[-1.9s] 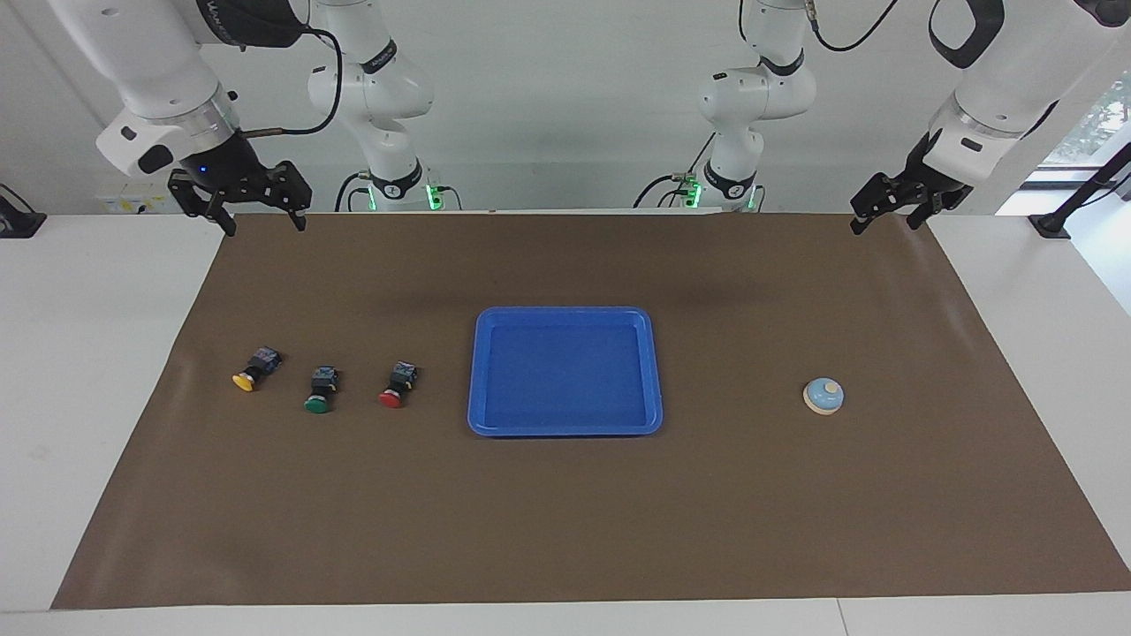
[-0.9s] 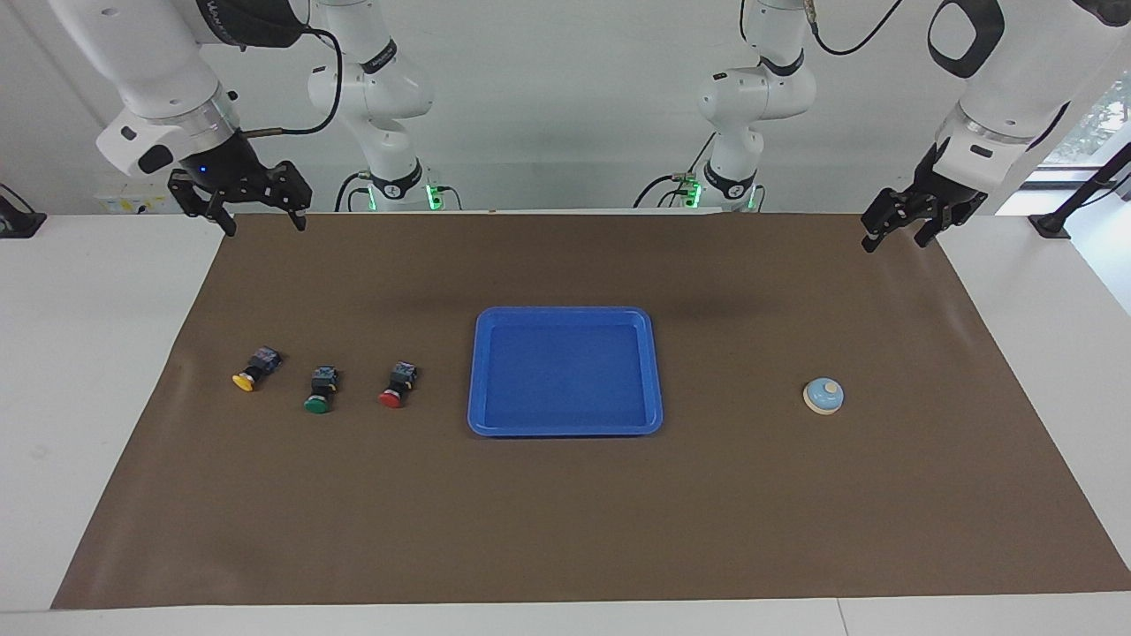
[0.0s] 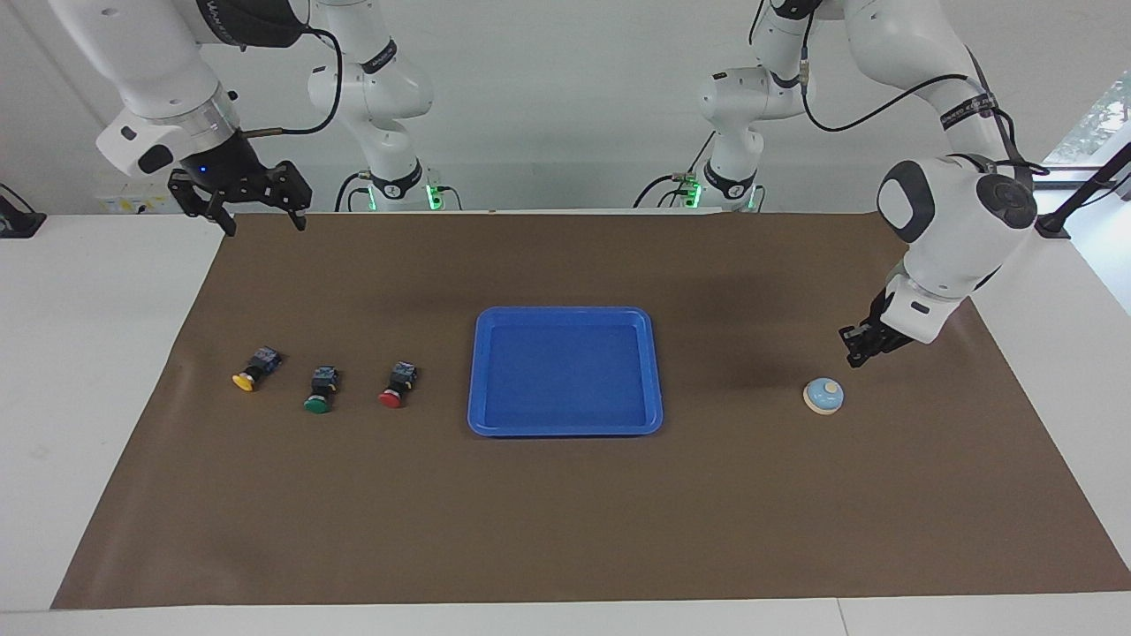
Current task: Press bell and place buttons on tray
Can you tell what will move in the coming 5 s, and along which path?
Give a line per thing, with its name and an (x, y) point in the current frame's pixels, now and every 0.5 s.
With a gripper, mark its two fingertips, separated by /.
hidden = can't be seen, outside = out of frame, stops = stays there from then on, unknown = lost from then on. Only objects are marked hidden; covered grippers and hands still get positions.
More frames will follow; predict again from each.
robot's left gripper: (860, 361)/(861, 361) (856, 376)/(857, 376) (850, 388)/(851, 387) (843, 391)/(843, 391) (867, 367)/(868, 367) (885, 259)/(922, 254) (884, 239)/(937, 232) (874, 240)/(926, 233) stops
robot's right gripper: (234, 229)/(299, 225) (234, 229)/(299, 225) (234, 229)/(299, 225) (234, 229)/(299, 225) (234, 229)/(299, 225) (230, 229)/(295, 224) (226, 225)/(291, 221) (259, 263)/(320, 262) (336, 328)/(388, 333) (374, 359)/(422, 367) (380, 372)/(426, 380)

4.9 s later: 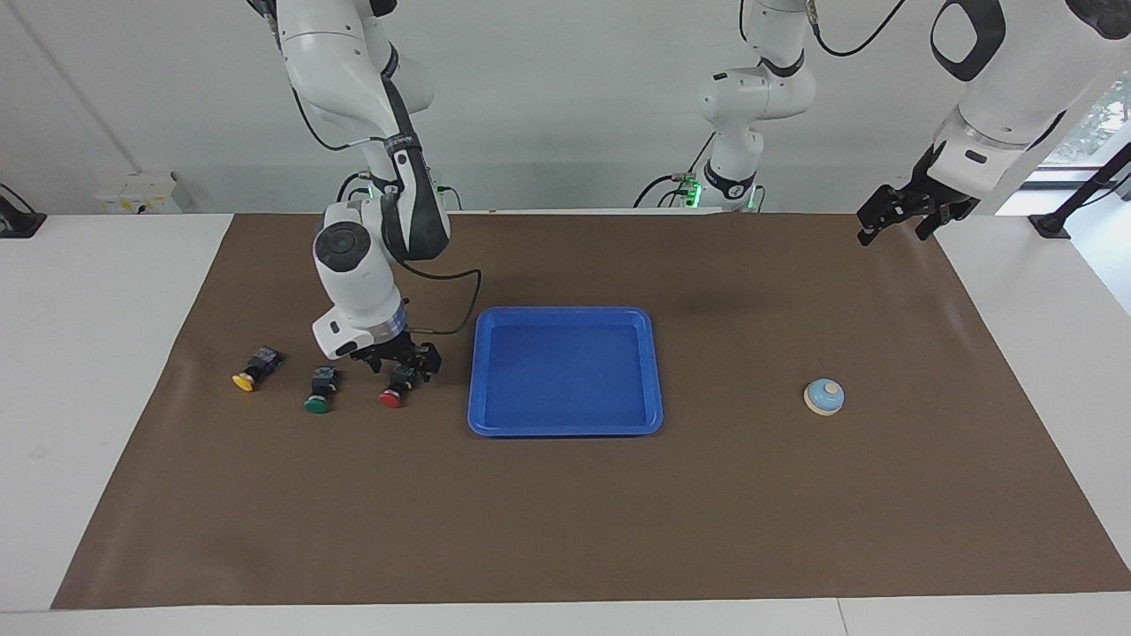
red push button: (399, 385) (399, 385) (399, 384) (419, 377) (488, 360) (510, 378) stops
robot's right gripper: (379, 370)/(425, 379) (386, 379)/(422, 385) (394, 382)/(413, 386) (403, 372)/(425, 376) (488, 355)/(510, 357) (504, 378)/(524, 379) (503, 378)/(527, 379) (465, 361)/(514, 371) (332, 356)/(385, 363) (292, 375)/(342, 380) (300, 387)/(347, 391)

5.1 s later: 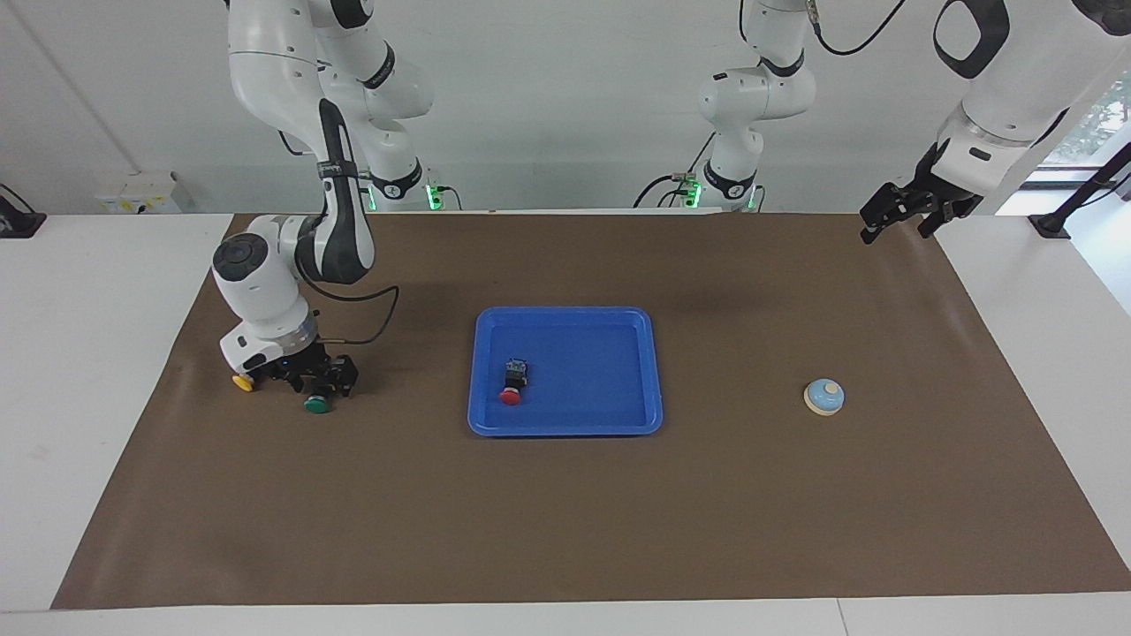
green push button: (322, 390) (320, 390) (366, 383) (458, 369) (529, 366) (562, 373) stops
robot's right gripper: (300, 389)/(344, 393) (313, 393)/(335, 395) (336, 387)/(360, 388) (447, 369)/(471, 371) (538, 366)/(561, 368) (554, 377)/(576, 378) (549, 373)/(583, 376) (517, 360)/(566, 370) (381, 353)/(434, 365) (263, 345)/(315, 360) (230, 346)/(273, 362)

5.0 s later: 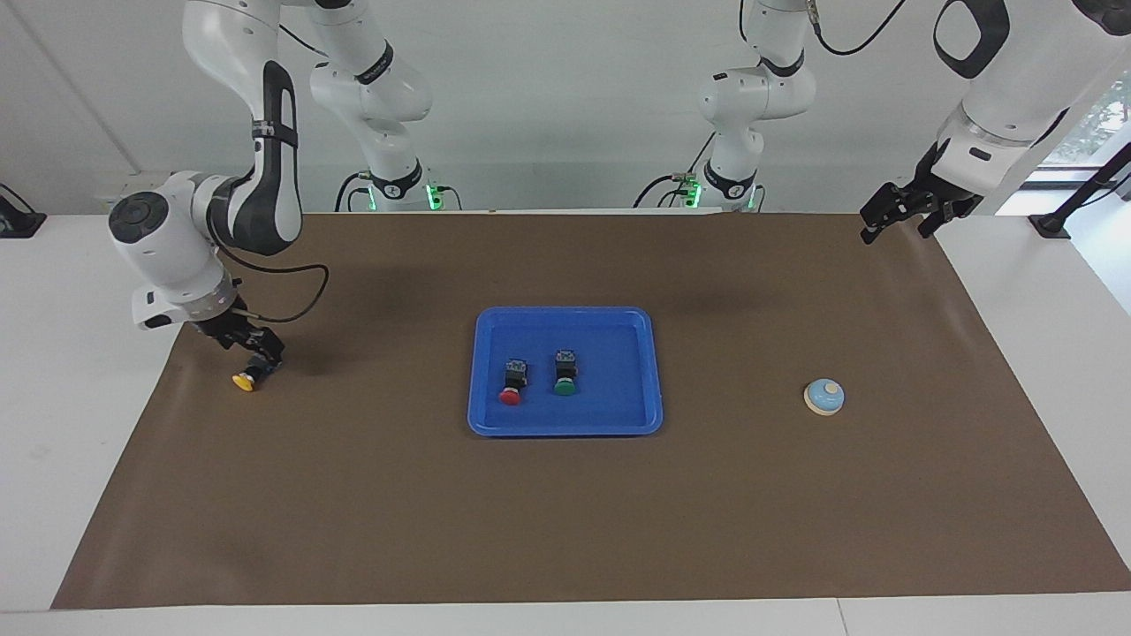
yellow push button: (256, 369) (256, 369) (256, 369) (256, 369) (269, 369) (338, 372) (479, 347) (588, 341) (611, 348) (605, 355) (604, 355)
robot's right gripper: (230, 346)/(272, 362) (234, 347)/(274, 363) (235, 353)/(273, 370) (247, 358)/(272, 370) (266, 360)/(283, 368) (326, 365)/(346, 371) (493, 335)/(514, 339) (580, 336)/(601, 337) (602, 345)/(622, 346) (594, 351)/(617, 352) (574, 333)/(621, 340)

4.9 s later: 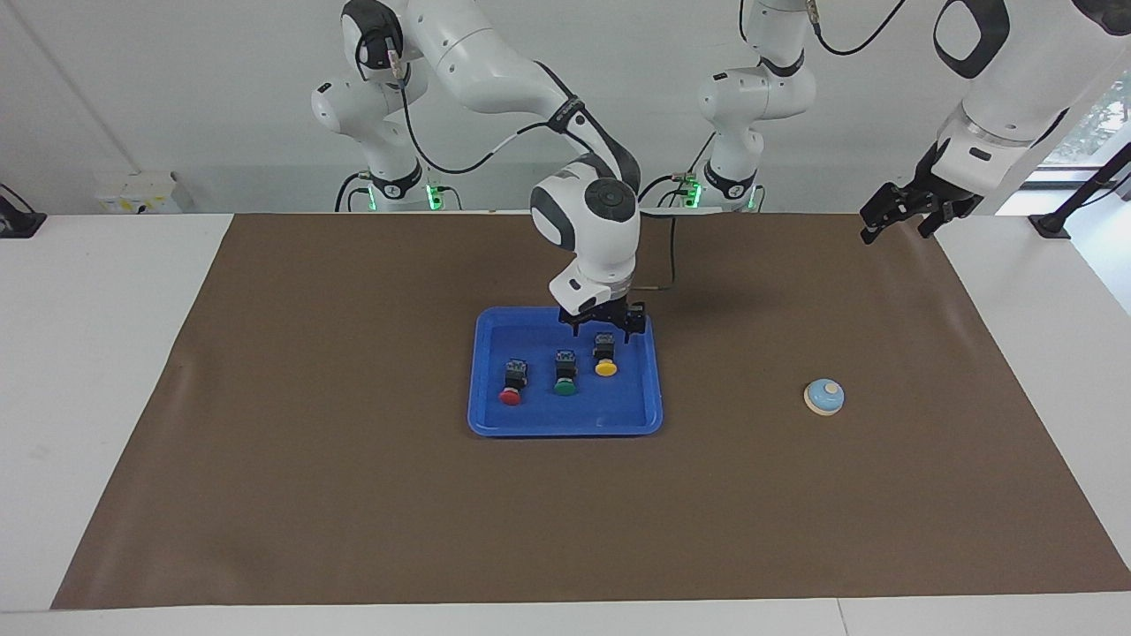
robot's left gripper: (873, 236)/(926, 229) (873, 236)/(926, 229) (873, 236)/(926, 229) (873, 236)/(926, 229) (873, 236)/(926, 229) (873, 236)/(926, 229) (872, 236)/(926, 229) (879, 251)/(926, 245) (883, 325)/(884, 325) (857, 356)/(857, 356) (855, 377)/(855, 377)
robot's right gripper: (578, 334)/(625, 341) (491, 329)/(542, 343) (364, 320)/(423, 323) (255, 277)/(317, 273) (227, 209)/(294, 207) stops

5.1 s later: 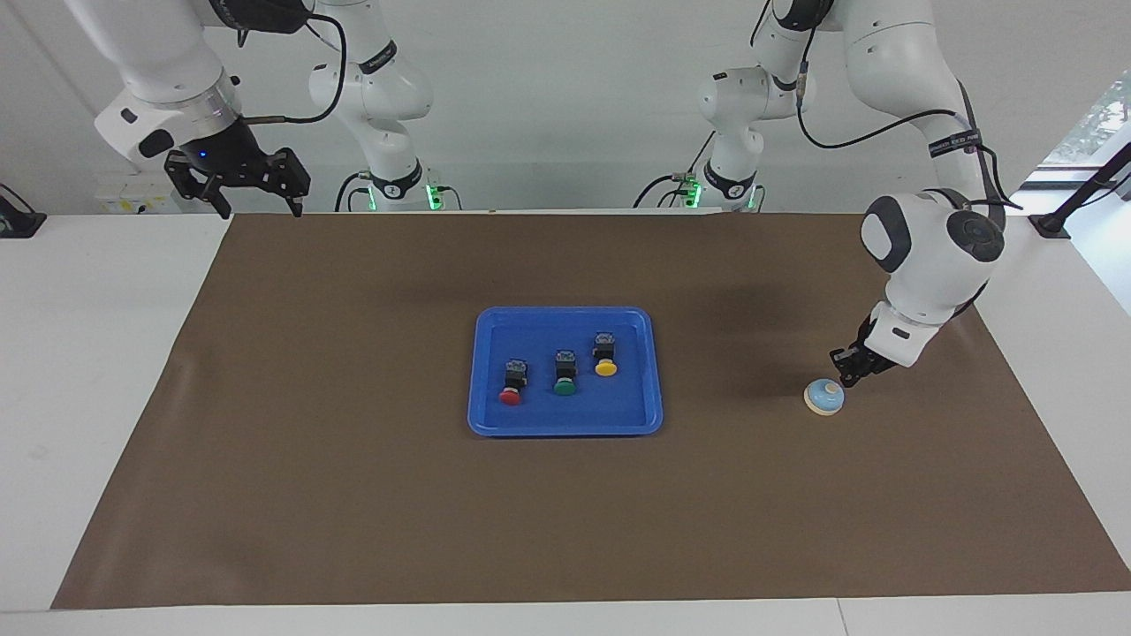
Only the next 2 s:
robot's left gripper: (853, 381)/(854, 381) (849, 387)/(849, 387) (845, 395)/(845, 395) (871, 368)/(872, 368) (884, 273)/(924, 266)

